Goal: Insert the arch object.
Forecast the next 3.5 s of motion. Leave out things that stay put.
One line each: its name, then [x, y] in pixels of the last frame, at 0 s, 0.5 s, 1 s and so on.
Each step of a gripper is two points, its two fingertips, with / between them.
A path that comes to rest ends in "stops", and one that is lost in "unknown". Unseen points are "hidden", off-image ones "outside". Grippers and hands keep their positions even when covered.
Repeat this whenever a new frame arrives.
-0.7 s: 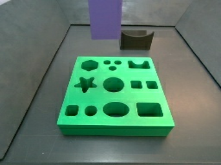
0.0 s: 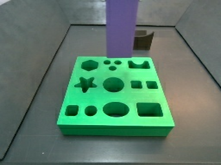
purple arch block: [121, 22] [130, 27] [138, 32] [142, 35] [145, 38] [144, 43] [143, 49] [141, 52]
gripper: outside [142, 10]/[125, 10] [149, 18]/[132, 18] [154, 25]/[138, 25] [155, 26]/[139, 26] [154, 31]/[139, 31] [151, 38]/[136, 38] [149, 43]/[135, 42]

